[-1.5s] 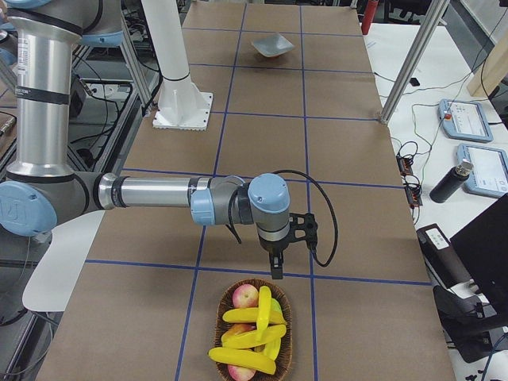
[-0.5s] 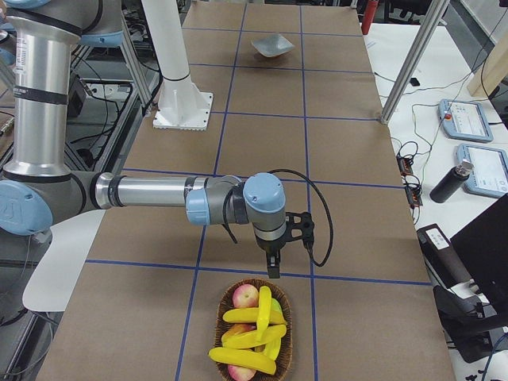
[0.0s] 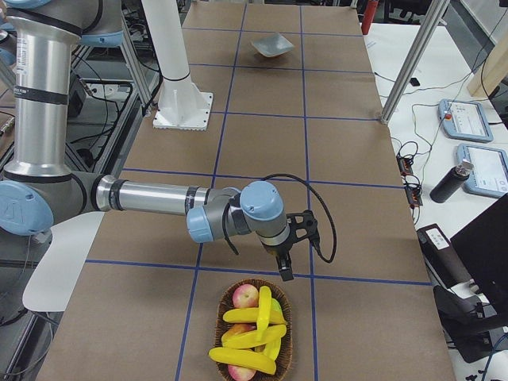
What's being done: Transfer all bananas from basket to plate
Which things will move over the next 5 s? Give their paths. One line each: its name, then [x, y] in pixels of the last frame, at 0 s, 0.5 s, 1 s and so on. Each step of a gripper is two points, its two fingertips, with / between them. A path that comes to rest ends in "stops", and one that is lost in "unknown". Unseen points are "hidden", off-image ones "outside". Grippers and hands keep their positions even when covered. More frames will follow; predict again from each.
yellow banana: [264, 311] [265, 314] [267, 316] [270, 312] [275, 303] [280, 293] [297, 268] [318, 239] [327, 196] [329, 145] [325, 110]
robot's left gripper: outside outside outside outside outside outside outside outside outside [325, 24]/[317, 29] [325, 36]/[321, 36]
robot's right gripper: [284, 246]/[290, 274] [270, 276]/[288, 300] [259, 297]/[284, 311] [257, 299]/[274, 308] [267, 295]/[278, 300] [281, 284]/[293, 289] [311, 252]/[322, 259] [335, 213]/[345, 220] [341, 171]/[348, 178] [337, 135]/[341, 141] [328, 106]/[332, 112]

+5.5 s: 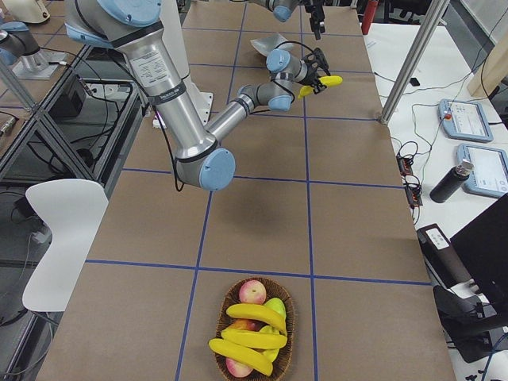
yellow banana: [319, 84] [312, 74] [305, 63] [301, 57] [300, 54] [299, 52] [300, 50] [300, 49] [299, 47] [290, 38] [278, 28]
robot's left gripper: [319, 41]/[323, 35] [312, 51]/[320, 41] [308, 55]/[316, 45] [306, 56]/[315, 46] [307, 56]/[314, 47] [309, 55]/[313, 51] [308, 55]/[312, 50] [307, 54]/[310, 50] [302, 50]/[306, 46] [296, 36]/[299, 33] [285, 24]/[288, 22]
robot's right gripper: [321, 79]/[325, 87] [312, 65]/[316, 73] [305, 57]/[308, 64] [302, 53]/[305, 60] [299, 51]/[302, 58] [298, 49]/[302, 57] [296, 43]/[302, 58] [309, 60]/[315, 78] [324, 88]/[329, 106] [331, 120]/[338, 140] [340, 159]/[350, 179]

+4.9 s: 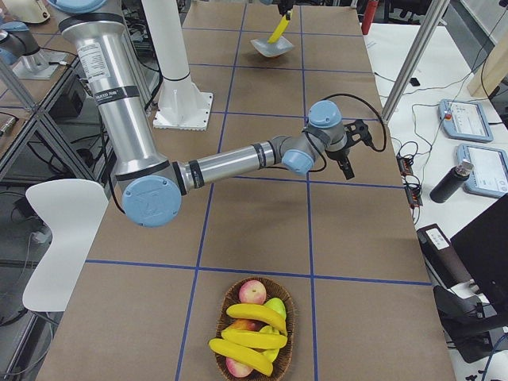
yellow banana: [279, 28] [269, 29] [272, 33] [275, 37] [279, 41] [283, 43] [282, 44] [279, 45] stops
robot's left gripper: [286, 24]/[289, 22] [275, 25]/[277, 24] [270, 27]/[272, 26] [273, 30]/[275, 30] [284, 35]/[286, 35] [291, 42]/[294, 42] [292, 44]/[295, 44] [290, 41]/[294, 42] [293, 36]/[296, 36] [304, 24]/[302, 27] [313, 9]/[309, 16]
robot's right gripper: [339, 155]/[349, 174] [343, 186]/[356, 207] [342, 199]/[358, 220] [343, 199]/[359, 220] [343, 199]/[359, 220] [344, 198]/[360, 219] [345, 197]/[361, 218] [345, 197]/[361, 218] [343, 200]/[358, 221] [340, 209]/[355, 232] [322, 236]/[336, 262]

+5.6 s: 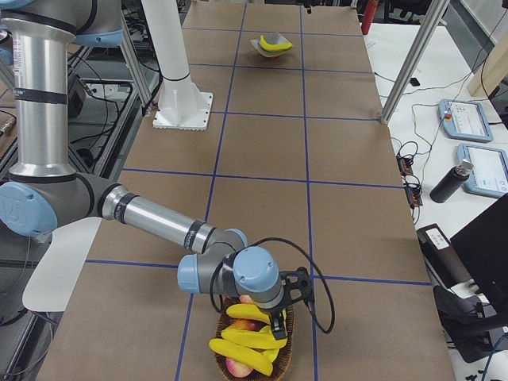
yellow banana: [242, 355] [242, 355] [242, 355] [242, 355] [242, 355] [241, 357] [240, 359] [246, 356] [260, 348] [275, 339] [303, 311]
robot's right gripper: [276, 295]/[282, 328] [250, 335]/[249, 372] [262, 345]/outside [262, 350]/outside [261, 345]/[249, 376] [252, 348]/[241, 376] [250, 349]/[240, 376] [249, 353]/[243, 369] [258, 348]/[253, 363] [275, 337]/[272, 353] [310, 308]/[309, 324]

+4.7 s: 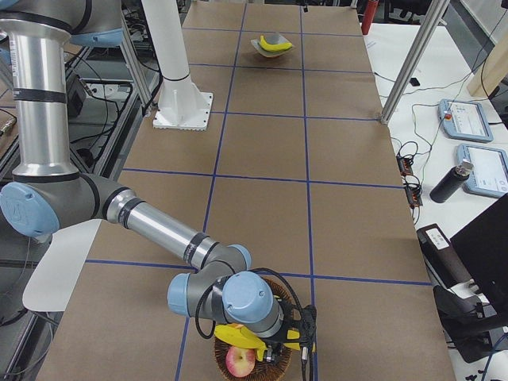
yellow banana: [280, 337] [315, 298] [336, 243] [348, 178] [338, 142] [328, 106] [318, 78] [310, 71] [302, 64] [299, 61] [298, 60]
robot's left gripper: [311, 6]/[307, 13] [314, 6]/[308, 13] [322, 16]/[315, 22] [322, 33]/[316, 35] [312, 45]/[307, 43] [301, 54]/[295, 50] [291, 58]/[285, 54] [290, 59]/[283, 54] [288, 60]/[282, 56] [282, 64]/[277, 60] [279, 64]/[276, 62]
robot's right gripper: [284, 331]/[282, 347] [324, 290]/[325, 305] [354, 231]/[358, 243] [353, 174]/[356, 184] [343, 128]/[343, 138] [332, 90]/[329, 99] [317, 72]/[313, 80] [305, 63]/[302, 72] [300, 58]/[297, 67] [299, 56]/[296, 65] [301, 54]/[297, 68]

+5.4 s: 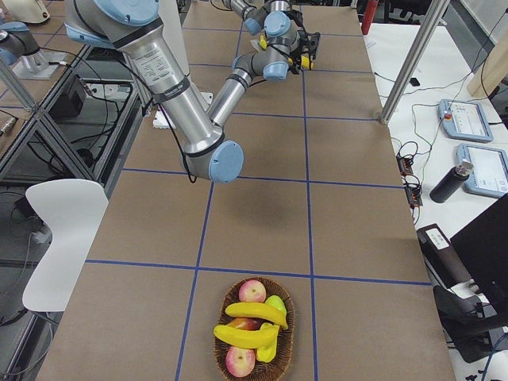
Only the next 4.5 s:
yellow banana: [298, 59] [287, 49] [282, 43] [278, 42] [275, 44] [273, 45] stops
robot's left gripper: [279, 64]/[277, 62] [278, 55]/[276, 53] [272, 46]/[270, 46] [267, 41]/[264, 42] [263, 40]/[259, 42] [269, 38]/[261, 43] [273, 37]/[264, 41] [281, 35]/[273, 39] stops
robot's right gripper: [306, 49]/[302, 71] [320, 79]/[315, 99] [329, 116]/[326, 135] [333, 151]/[333, 172] [341, 177]/[344, 200] [343, 183]/[346, 207] [344, 191]/[348, 216] [323, 233]/[329, 261] [281, 272]/[282, 302] [267, 296]/[263, 325]

